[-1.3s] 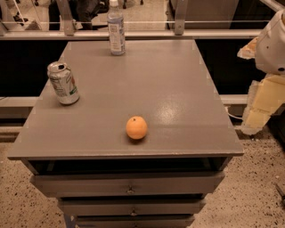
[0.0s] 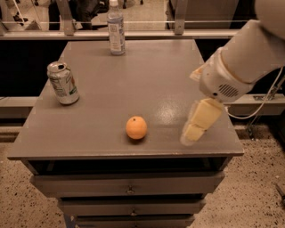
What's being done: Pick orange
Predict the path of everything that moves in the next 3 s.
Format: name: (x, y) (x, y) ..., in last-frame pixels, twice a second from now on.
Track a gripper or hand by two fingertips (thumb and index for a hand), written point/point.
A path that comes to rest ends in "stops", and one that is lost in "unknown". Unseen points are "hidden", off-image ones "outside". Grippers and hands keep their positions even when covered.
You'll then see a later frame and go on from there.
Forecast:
orange: (136, 127) (136, 127) (136, 127) (136, 127) (136, 127) (139, 119) (142, 106)
robot gripper with yellow fingers: (185, 142)/(191, 77) (163, 149)/(174, 86) (140, 155)/(157, 96) (130, 156)/(147, 105) (126, 146)/(136, 116) (128, 132)/(136, 113) (131, 118)/(140, 100)
bystander's hand: outside outside (33, 9)/(29, 11) (22, 17)/(18, 18) (20, 21)/(16, 21) stops

